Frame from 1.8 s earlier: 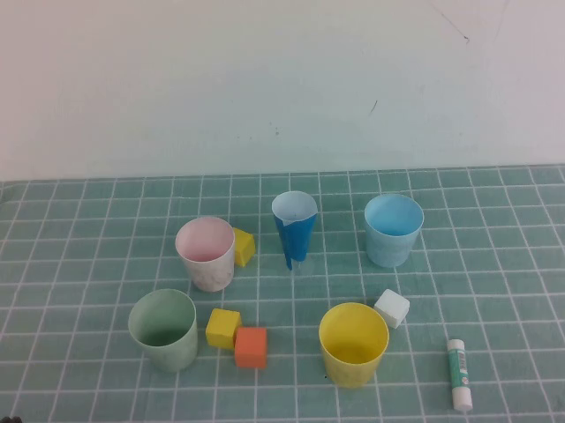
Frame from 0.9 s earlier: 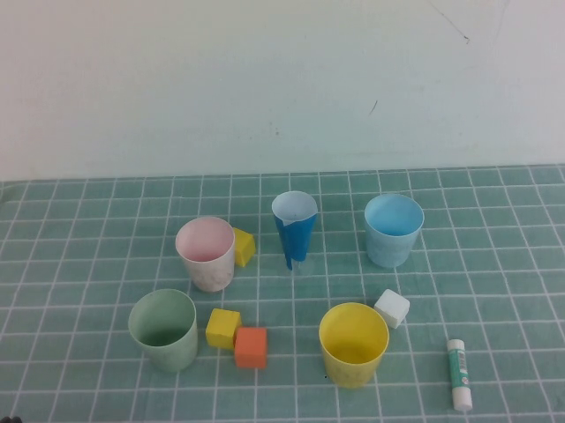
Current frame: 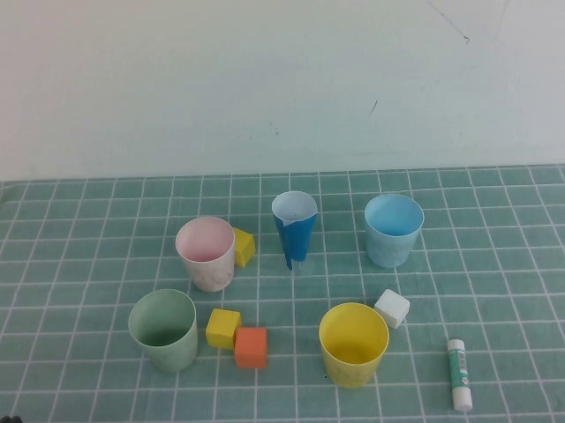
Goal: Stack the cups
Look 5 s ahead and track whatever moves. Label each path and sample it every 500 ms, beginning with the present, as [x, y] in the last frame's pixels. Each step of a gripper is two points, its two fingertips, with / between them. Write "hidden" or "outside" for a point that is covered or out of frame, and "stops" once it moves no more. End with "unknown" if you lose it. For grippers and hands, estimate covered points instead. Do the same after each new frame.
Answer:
pink cup: [206, 253] [206, 253] [206, 253] [206, 253] [206, 253] [206, 253] [206, 253] [206, 248] [206, 243] [173, 226] [164, 286]
robot's left gripper: outside outside outside outside [43, 242]/[43, 242] [130, 230]/[130, 230] [195, 201]/[228, 211] [176, 233]/[208, 244] [191, 238]/[192, 239] [150, 188]/[151, 188] [138, 285]/[139, 285]

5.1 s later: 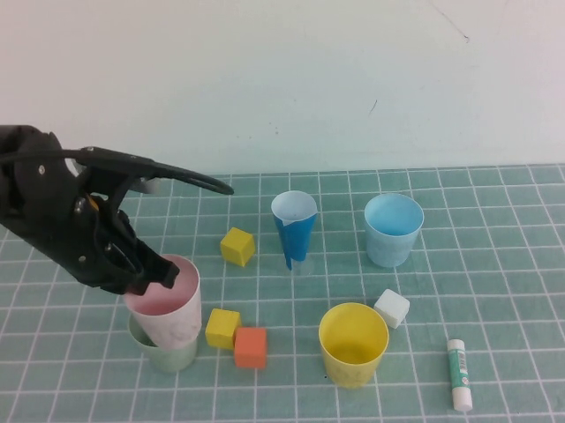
pink cup: [164, 301] [153, 292] [152, 299] [159, 318] stops
light blue cup: [393, 230] [393, 230] [393, 230] [393, 230] [393, 230] [393, 230] [393, 230] [413, 209] [406, 234] [380, 289] [363, 327]
robot's left gripper: [141, 285]/[142, 286] [125, 271]/[126, 271] [120, 269]/[128, 271] [109, 260]/[138, 270] [37, 128]/[37, 128] [12, 250]/[13, 250] [42, 257]/[43, 257] stops
robot's right gripper: outside outside outside [560, 298]/[560, 298] [499, 213]/[499, 213] [414, 184]/[422, 175] [391, 222]/[406, 209] [407, 195]/[408, 194] [392, 259]/[393, 258] [363, 283]/[363, 281] [368, 302]/[369, 298]

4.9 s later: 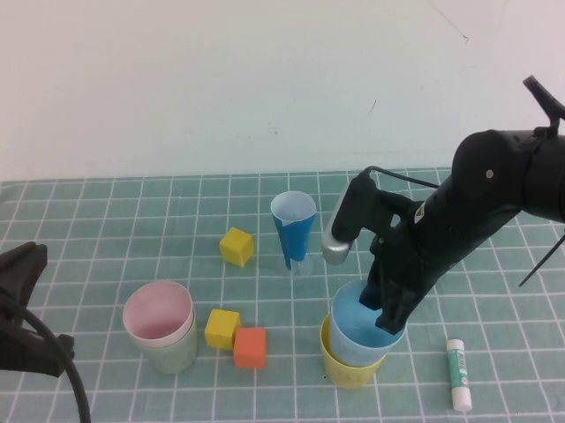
pink cup: [161, 322] [161, 322] [161, 322] [167, 319] [236, 268] [319, 267] [349, 306] [359, 316] stops
green cup: [163, 330] [163, 330] [163, 330] [168, 328] [240, 277] [323, 276] [350, 315] [357, 326] stops
light blue cup: [365, 326] [359, 332] [355, 336] stops
robot's left gripper: [43, 254]/[44, 254] [1, 292]/[1, 292] [82, 291]/[132, 298] [127, 314]/[158, 319] [174, 249]/[176, 249] [317, 260]/[318, 260] [318, 280]/[320, 280] [298, 233]/[315, 241] [141, 80]/[142, 80] [69, 236]/[70, 236] [82, 282]/[83, 282]
robot's right gripper: [368, 300]/[368, 298] [360, 306]/[368, 280] [417, 209]/[419, 199] [485, 218]/[485, 218] outside outside outside outside outside outside outside

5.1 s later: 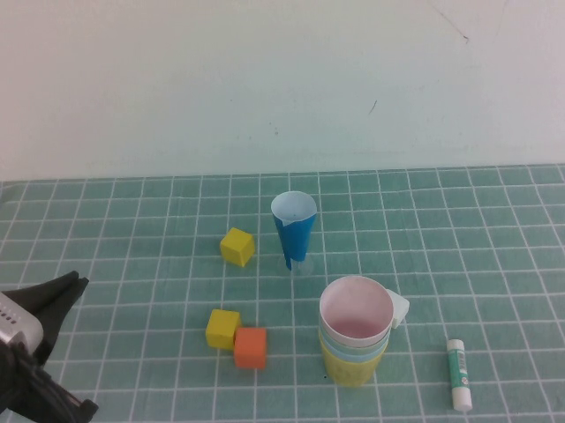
robot's left gripper: [82, 282]/[82, 282] outside outside outside outside outside stops

